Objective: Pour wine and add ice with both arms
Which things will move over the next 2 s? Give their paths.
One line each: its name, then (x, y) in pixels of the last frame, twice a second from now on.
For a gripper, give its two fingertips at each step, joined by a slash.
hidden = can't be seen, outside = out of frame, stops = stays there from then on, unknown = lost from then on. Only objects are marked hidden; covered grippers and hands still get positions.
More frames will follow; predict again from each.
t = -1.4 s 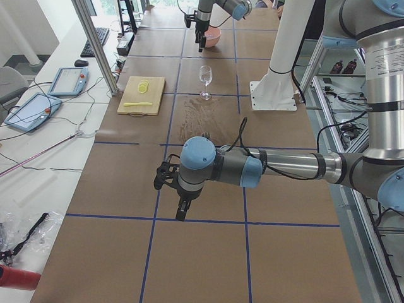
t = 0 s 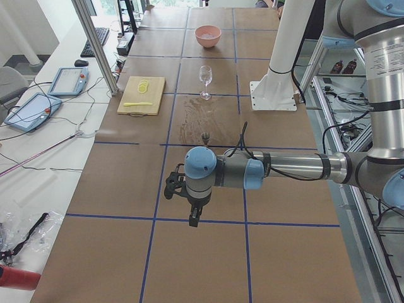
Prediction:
robot's right gripper: (207, 7)/(204, 3) (213, 5)/outside (215, 5)/(214, 1) (213, 6)/(212, 1) (209, 6)/(208, 2)

